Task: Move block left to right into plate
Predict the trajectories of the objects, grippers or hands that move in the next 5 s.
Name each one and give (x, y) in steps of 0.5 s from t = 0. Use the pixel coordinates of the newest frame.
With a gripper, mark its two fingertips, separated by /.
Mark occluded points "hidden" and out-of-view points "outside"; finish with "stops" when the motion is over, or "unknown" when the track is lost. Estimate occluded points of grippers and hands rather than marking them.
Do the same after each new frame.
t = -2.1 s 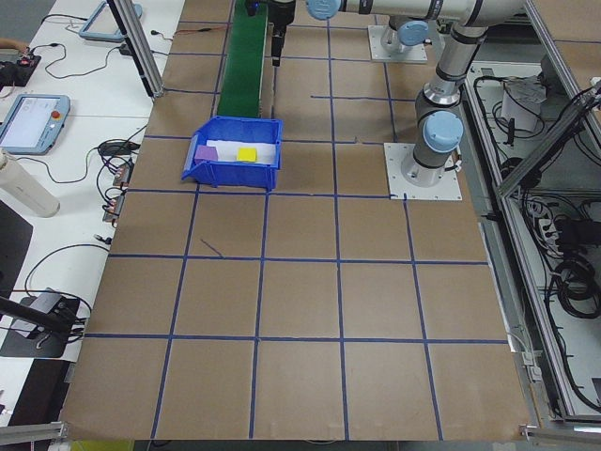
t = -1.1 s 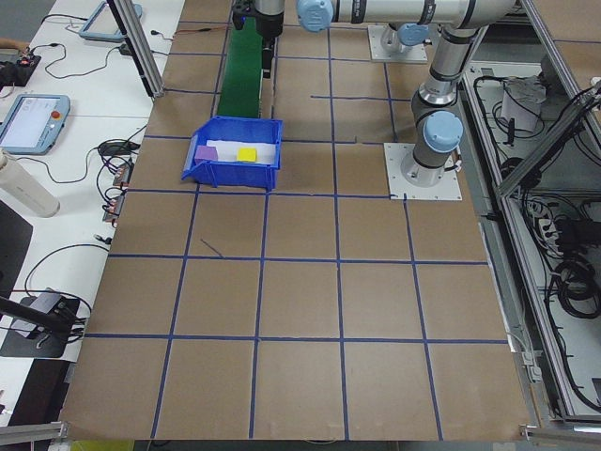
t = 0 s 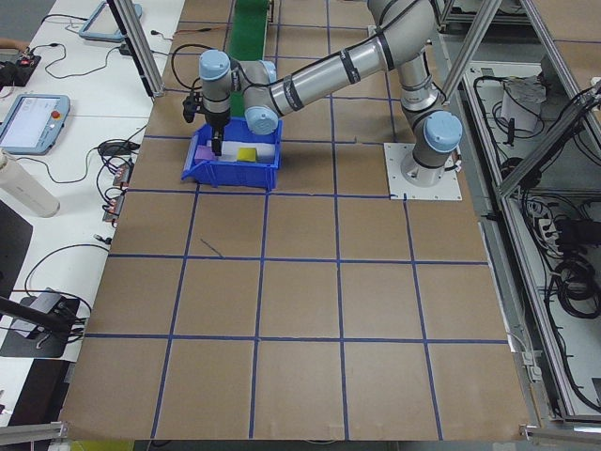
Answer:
purple block: (207, 155) (208, 155) (210, 156) (212, 155) (213, 154) (215, 153) (215, 149) (216, 143) (224, 113) (232, 84) (233, 86)
right gripper: (217, 155)/(218, 144) (209, 160)/(211, 147) (201, 165)/(204, 150) (198, 165)/(202, 151) (202, 162)/(205, 149) (205, 158)/(208, 148) (207, 152)/(209, 143) (208, 144)/(209, 135) (216, 113)/(218, 105) (225, 83)/(227, 74) (226, 84)/(228, 74)

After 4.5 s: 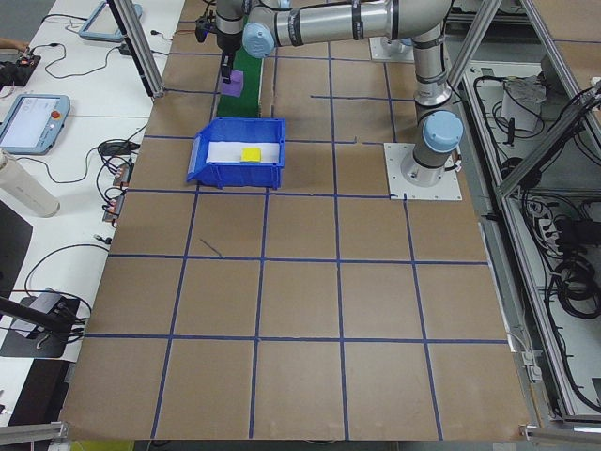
purple block: (232, 84) (233, 86) (235, 89) (236, 91) hidden hidden hidden (239, 68) hidden hidden hidden
yellow block: (251, 156) (251, 156) (251, 156) (251, 156) (251, 156) (251, 156) (251, 156) (251, 156) (246, 135) (241, 114) (236, 92)
right gripper: (225, 83)/(227, 74) (226, 84)/(228, 74) (227, 85)/(229, 73) (229, 90)/(231, 77) (233, 115)/(234, 102) (237, 139)/(237, 126) (241, 161)/(241, 149) (242, 161)/(242, 151) (239, 139)/(239, 130) (235, 118)/(236, 108) (231, 96)/(232, 87)
left gripper: outside outside outside outside outside outside (254, 24)/(255, 14) (245, 36)/(246, 27) outside outside outside

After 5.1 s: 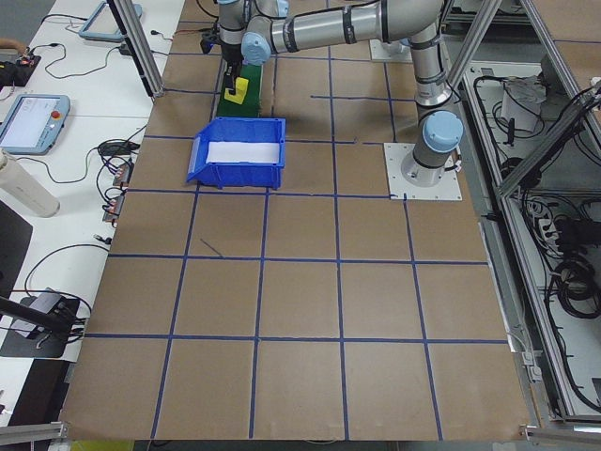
yellow block: (236, 90) (239, 95) (242, 99) (242, 96) (242, 91) (243, 85) (243, 80) (244, 75) (244, 69) (245, 64) (246, 58)
right gripper: (231, 94)/(232, 85) (234, 99)/(234, 89) (236, 103)/(237, 93) (235, 91)/(237, 79) (240, 76)/(242, 63) (259, 63)/(260, 51) (273, 57)/(274, 46) (278, 61)/(279, 50) (284, 65)/(285, 54) stops

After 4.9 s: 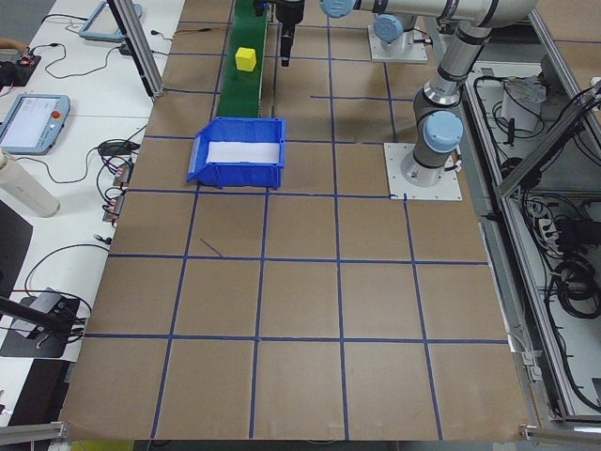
yellow block: (246, 59) (247, 54) (247, 49) (248, 44) (248, 39) (249, 34) (249, 30) hidden hidden hidden hidden
left gripper: outside outside outside (249, 19)/(250, 9) (248, 25)/(249, 15) (248, 31)/(248, 20) (247, 36)/(248, 25) outside outside outside outside

